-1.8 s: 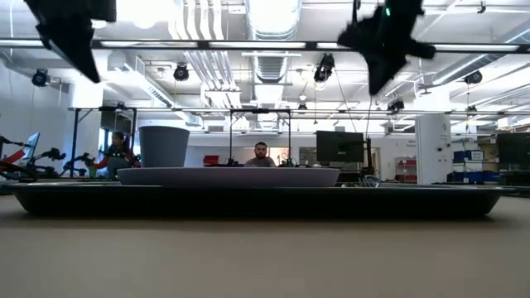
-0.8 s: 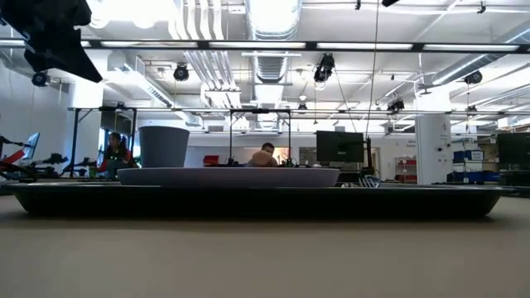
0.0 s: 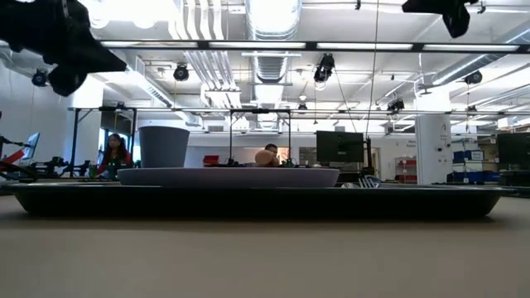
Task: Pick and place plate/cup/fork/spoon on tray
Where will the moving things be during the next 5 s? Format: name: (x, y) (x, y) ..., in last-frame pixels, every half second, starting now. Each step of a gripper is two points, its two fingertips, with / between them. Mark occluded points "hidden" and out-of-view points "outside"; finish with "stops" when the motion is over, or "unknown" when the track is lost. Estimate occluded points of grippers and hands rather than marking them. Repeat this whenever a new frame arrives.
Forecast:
robot's left gripper: (125, 70)/(125, 70) (109, 80)/(109, 80) (100, 56)/(100, 56) (96, 42)/(96, 42) (97, 52)/(97, 52) (97, 52)/(97, 52) (97, 54)/(97, 54) (98, 61)/(98, 61) (98, 64)/(98, 64) (104, 68)/(104, 68) (125, 80)/(125, 80)
robot's right gripper: (398, 10)/(398, 10) (423, 16)/(423, 16) (420, 11)/(420, 11) outside outside (432, 41)/(432, 42) (421, 80)/(420, 80) (420, 84)/(420, 84) (420, 84)/(420, 85) stops

